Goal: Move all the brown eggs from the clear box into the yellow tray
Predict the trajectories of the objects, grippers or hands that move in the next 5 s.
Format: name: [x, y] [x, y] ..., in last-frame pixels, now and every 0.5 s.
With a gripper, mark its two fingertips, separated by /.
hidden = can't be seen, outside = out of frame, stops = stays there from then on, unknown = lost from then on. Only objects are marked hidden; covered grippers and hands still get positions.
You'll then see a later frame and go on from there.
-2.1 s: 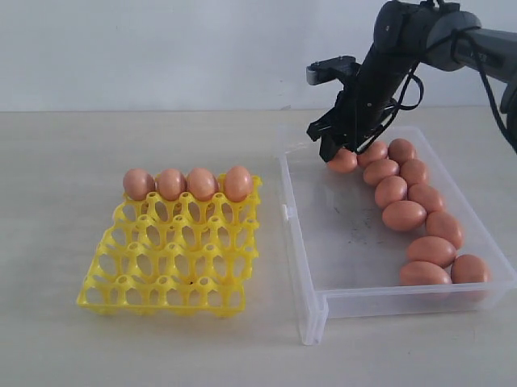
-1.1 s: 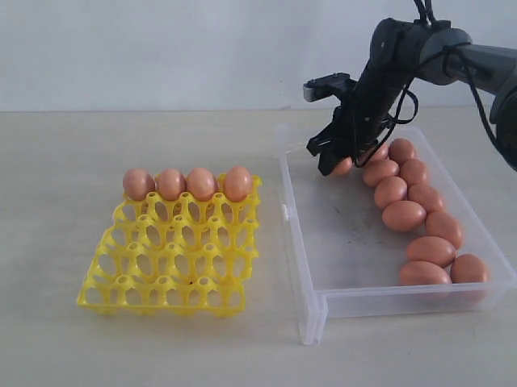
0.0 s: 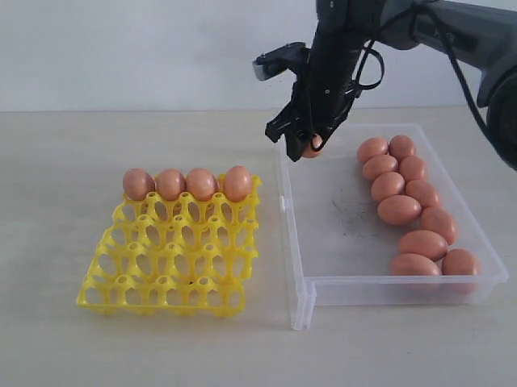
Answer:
brown egg: [311, 146] [311, 117] [300, 85] [269, 59] [141, 133] [119, 175] [119, 192] [124, 195] [125, 196] [131, 194] [139, 192]
yellow egg tray: [174, 246] [174, 246] [174, 246] [174, 246] [174, 246] [174, 246] [174, 245] [180, 244] [181, 244] [185, 242] [188, 238]
robot's right gripper: [293, 156]/[312, 144] [288, 110]/[312, 103] [271, 101]/[293, 97] [254, 69]/[275, 60] [104, 160]/[126, 142] [99, 189]/[124, 183] [99, 201]/[124, 194] [108, 207]/[133, 197] [103, 208]/[129, 195] [108, 205]/[135, 193] [124, 203]/[153, 191]

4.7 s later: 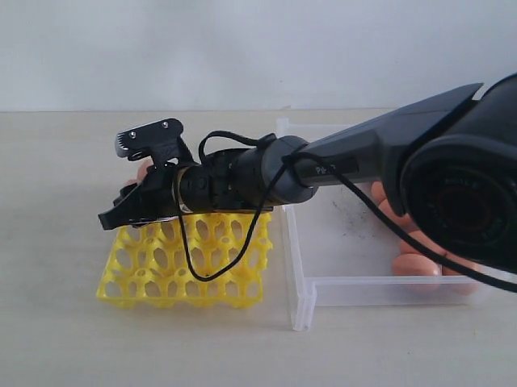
brown egg: [135, 193] [140, 192] hidden hidden hidden hidden hidden hidden hidden hidden [158, 187]
yellow egg tray: [187, 240] [190, 237] [193, 234] [193, 234] [195, 233] [197, 231] [197, 230] [196, 229] [195, 227] [200, 227] [200, 227]
robot's right gripper: [120, 205]/[146, 193] [124, 205]/[157, 190] [129, 197]/[163, 183] [121, 184]/[138, 175] [148, 188]/[148, 188] [151, 201]/[152, 201] [133, 202]/[133, 202] [143, 197]/[143, 197] [155, 187]/[155, 187] [162, 193]/[163, 193] [130, 157]/[130, 157]

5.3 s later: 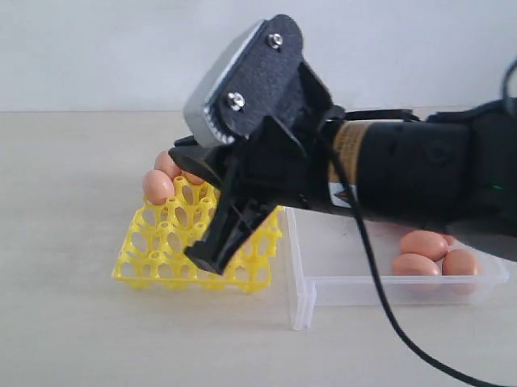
robot's right gripper: [179, 154]/[180, 154] [361, 162]/[367, 160] [368, 208]/[401, 202] [366, 144]/[400, 147] [370, 83]/[405, 85] [314, 135]/[340, 122] [365, 216]/[372, 187] [415, 246]/[404, 197] [409, 234]/[403, 193] [422, 225]/[411, 183] [423, 224]/[397, 186]

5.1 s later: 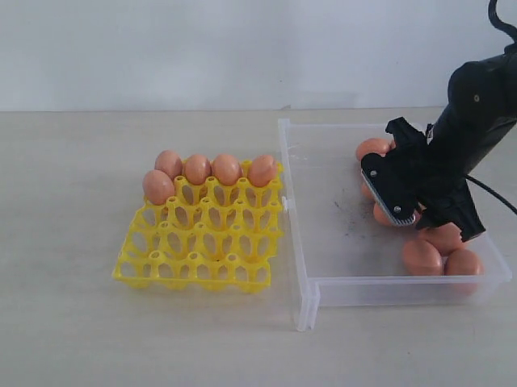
brown egg: [390, 210] [384, 212] [365, 189] [370, 148] [385, 126] [297, 119] [211, 152] [185, 166] [186, 173] [190, 172] [192, 175]
clear plastic box: [388, 219] [388, 219] [388, 219] [399, 220] [415, 221] stops
robot's right gripper: [420, 224]/[394, 185] [402, 238]/[380, 201] [345, 203]/[354, 177] [338, 180]/[363, 174] [382, 128]/[413, 119] [281, 137]/[304, 125] [184, 172]/[204, 159] [165, 185]/[186, 177] [173, 191]/[194, 181] [178, 189]/[200, 180] [177, 186]/[206, 176]

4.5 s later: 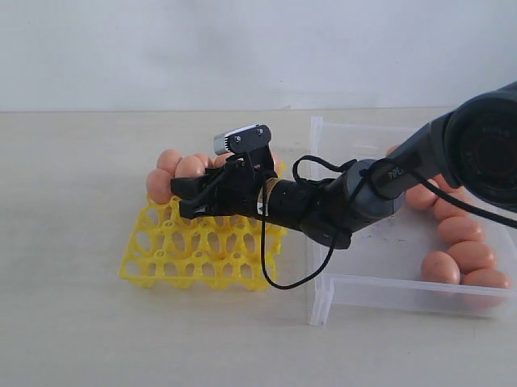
brown egg: [161, 186] [166, 183] [171, 182] stops
brown egg: [190, 172] [192, 175] [201, 183] stops
yellow egg tray: [205, 225] [209, 222] [214, 220] stops
robot's right gripper: [178, 188]/[201, 179] [177, 185]/[206, 176] [177, 162]/[209, 152] [191, 155]/[217, 141] [293, 109]/[293, 109] [375, 181]/[375, 181] [350, 229]/[350, 228] [320, 249]/[320, 249] [367, 239]/[367, 239] [459, 101]/[459, 101] [485, 73]/[485, 73]

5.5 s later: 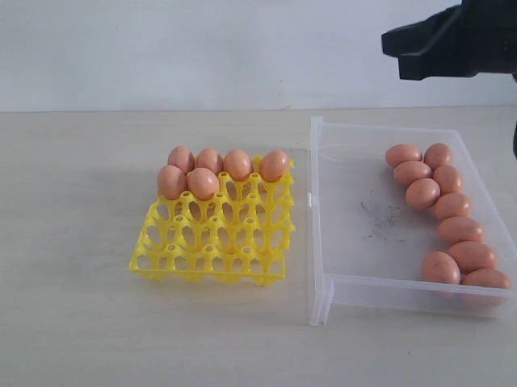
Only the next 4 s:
robot's right gripper: [388, 37]/[388, 37] outside outside [358, 175]/[358, 175] [286, 113]/[286, 113] outside [336, 24]/[336, 24] [417, 166]/[417, 166] outside

